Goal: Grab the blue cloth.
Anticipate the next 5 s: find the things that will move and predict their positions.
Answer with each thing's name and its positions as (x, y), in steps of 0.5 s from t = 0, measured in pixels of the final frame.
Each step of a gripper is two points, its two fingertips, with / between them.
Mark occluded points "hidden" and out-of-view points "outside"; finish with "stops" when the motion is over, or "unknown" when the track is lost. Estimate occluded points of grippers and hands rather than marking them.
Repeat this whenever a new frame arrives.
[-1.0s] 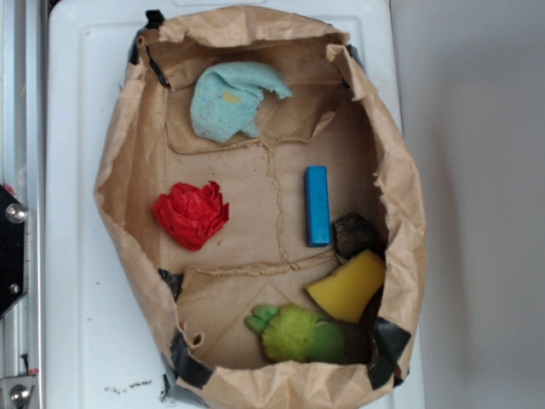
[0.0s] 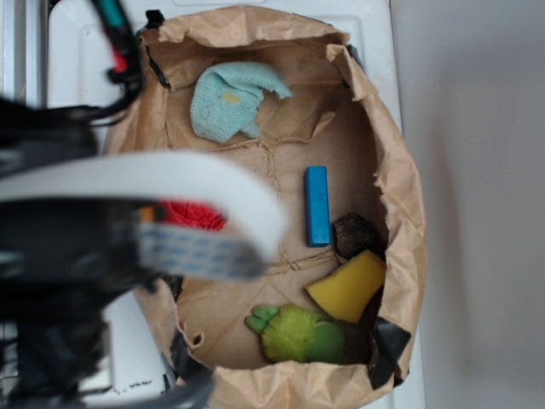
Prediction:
robot's right gripper: (112, 195)/(117, 321) (205, 165)/(212, 271) (229, 145)/(240, 242) (244, 131)/(258, 215) (247, 127)/(263, 207) (247, 126)/(263, 207) (250, 123)/(280, 198) (234, 121)/(271, 191) (229, 106)/(273, 172) (218, 89)/(271, 147) (192, 103)/(246, 156)

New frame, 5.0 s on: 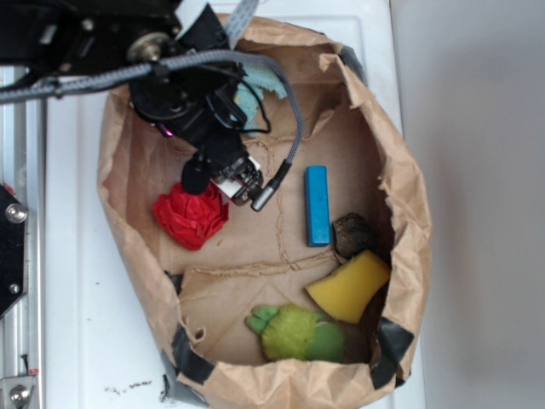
light blue cloth: (233, 99) (233, 99) (233, 99) (233, 99) (233, 99) (233, 99) (236, 102) (238, 107) (241, 112) (257, 140) (273, 168)
robot's right gripper: (192, 103)/(246, 156) (205, 116)/(265, 163) (216, 107)/(276, 152) (220, 93)/(281, 136) (221, 85)/(281, 128) (229, 85)/(288, 126) (239, 102)/(275, 128) (243, 114)/(260, 127) (237, 119)/(252, 136) (242, 155)/(252, 178) (273, 208)/(277, 235)

